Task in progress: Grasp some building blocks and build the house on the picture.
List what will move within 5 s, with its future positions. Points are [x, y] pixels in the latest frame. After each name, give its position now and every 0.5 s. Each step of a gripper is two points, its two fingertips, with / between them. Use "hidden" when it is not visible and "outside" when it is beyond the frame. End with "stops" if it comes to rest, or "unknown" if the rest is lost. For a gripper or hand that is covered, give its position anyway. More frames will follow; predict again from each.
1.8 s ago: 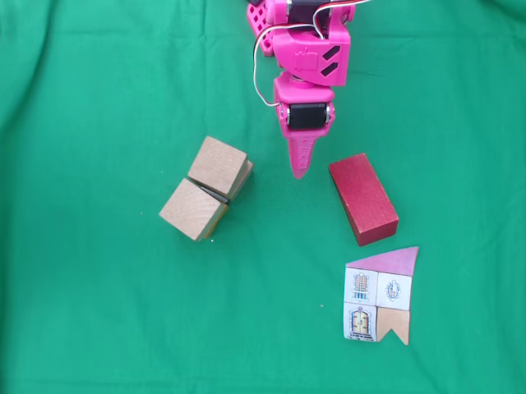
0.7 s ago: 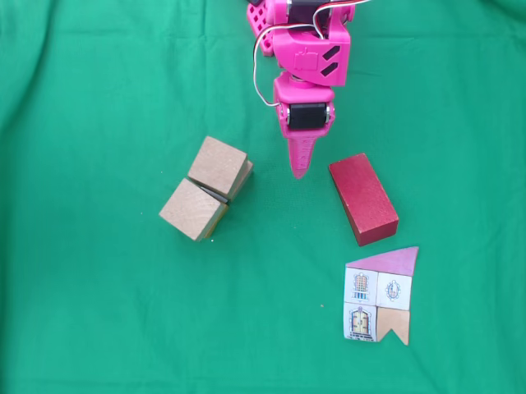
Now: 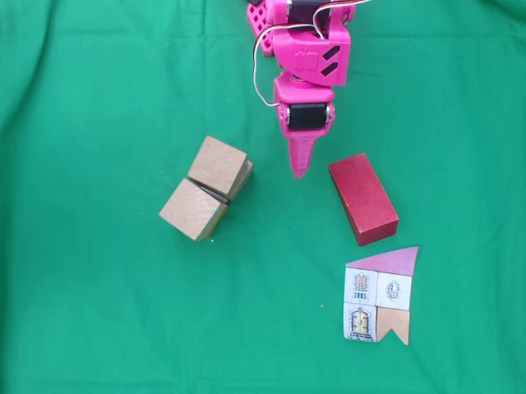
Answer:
pink gripper: [298, 176]/[298, 178] [300, 176]/[301, 178] [298, 179]/[303, 181] [291, 186]/[301, 190] [322, 194]/[334, 193] [354, 199]/[366, 193] [355, 190]/[365, 182] [358, 184]/[367, 177] [350, 186]/[379, 169] [336, 188]/[381, 164] [325, 188]/[373, 163]

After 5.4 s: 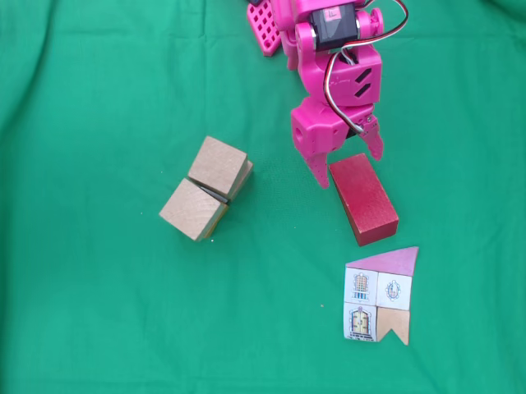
red rectangular block: [363, 199] [363, 199] [363, 199] [363, 199] [363, 199] [363, 199] [363, 199] [363, 199] [363, 199] [352, 208] [352, 208]
pink gripper: [325, 188]/[379, 159] [327, 192]/[389, 157] [331, 204]/[393, 168] [331, 212]/[393, 176] [332, 218]/[391, 183] [332, 224]/[390, 190] [332, 226]/[390, 191] [332, 226]/[390, 191] [332, 226]/[390, 191] [334, 225]/[376, 202] [333, 225]/[375, 202]

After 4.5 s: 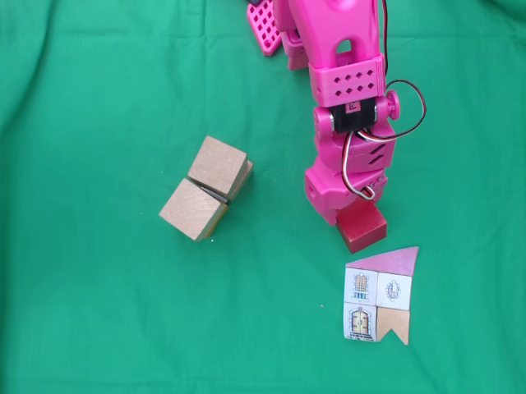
red rectangular block: [352, 208] [352, 208] [352, 208] [354, 213] [362, 227] [368, 250] [366, 266] [349, 248] [325, 244] [297, 243] [270, 219]
pink gripper: [334, 225]/[376, 202] [333, 225]/[375, 202] [333, 226]/[375, 203] [334, 229]/[378, 206] [343, 242]/[389, 216] [346, 261]/[398, 236] [341, 275]/[398, 252] [321, 262]/[383, 258] [294, 255]/[358, 262] [265, 251]/[330, 264] [238, 224]/[301, 244]

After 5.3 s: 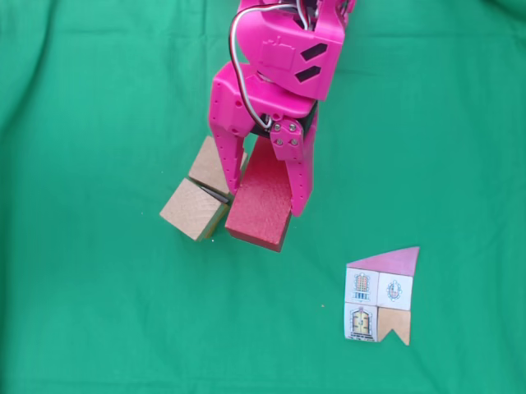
red rectangular block: [265, 190] [241, 174] [221, 180] [204, 192] [195, 187] [201, 183] [196, 190] stops
pink gripper: [234, 193]/[296, 216] [206, 172]/[261, 201] [188, 175]/[240, 208] [172, 186]/[221, 220] [162, 178]/[210, 213] [169, 172]/[216, 207] [164, 180]/[211, 213] [162, 176]/[208, 211] [165, 175]/[214, 210] [175, 179]/[232, 212] [185, 182]/[251, 214]

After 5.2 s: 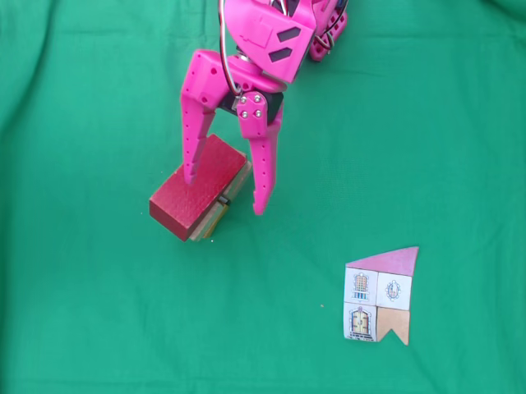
pink gripper: [189, 184]/[258, 215] [242, 195]/[275, 205] [279, 200]/[308, 204] [279, 199]/[308, 204] [297, 198]/[318, 199] [314, 196]/[328, 195] [323, 195]/[335, 192] [327, 195]/[337, 193] [333, 194]/[341, 193] [340, 192]/[345, 193] [343, 192]/[347, 193]

